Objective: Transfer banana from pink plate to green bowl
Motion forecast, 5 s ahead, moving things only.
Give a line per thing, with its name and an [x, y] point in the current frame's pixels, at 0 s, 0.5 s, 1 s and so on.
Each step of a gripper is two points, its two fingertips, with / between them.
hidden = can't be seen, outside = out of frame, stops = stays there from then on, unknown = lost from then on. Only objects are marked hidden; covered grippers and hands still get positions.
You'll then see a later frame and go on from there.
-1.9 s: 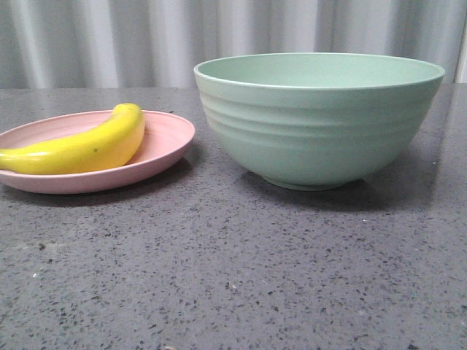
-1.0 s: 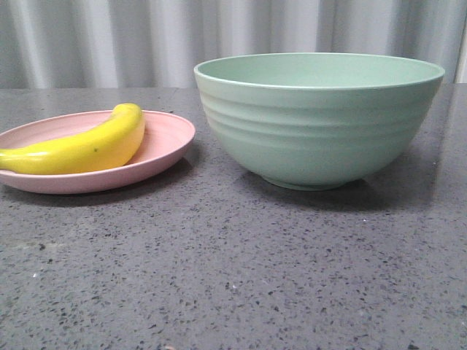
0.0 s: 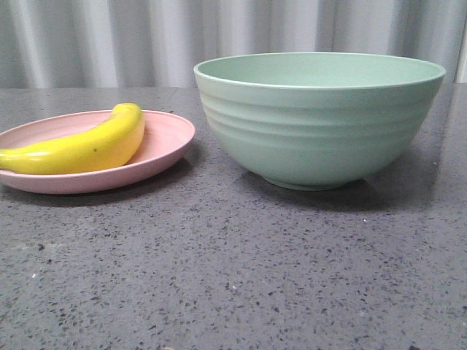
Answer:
yellow banana: [83, 146] [83, 146] [83, 146] [83, 146] [83, 146] [83, 146] [83, 146] [98, 131] [142, 67] [189, 43] [211, 50]
left gripper: outside outside outside outside outside outside [134, 153]/[95, 134] [137, 143]/[112, 126] [193, 72]/[166, 58] [247, 46]/[217, 32] [273, 53]/[238, 37]
right gripper: outside outside outside outside outside outside outside outside outside [385, 16]/[466, 0] [343, 34]/[455, 17]

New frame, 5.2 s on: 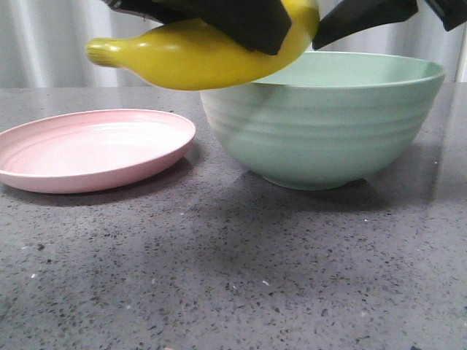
yellow banana: [213, 48] [217, 64] [283, 20] [334, 82] [333, 96] stops
left gripper: [276, 50]/[241, 35] [285, 27]/[244, 17] outside outside outside outside outside outside outside outside outside
right gripper: [314, 46]/[448, 29] [312, 42]/[439, 34] outside [322, 9]/[365, 28] [338, 12]/[382, 27] outside outside outside outside outside outside

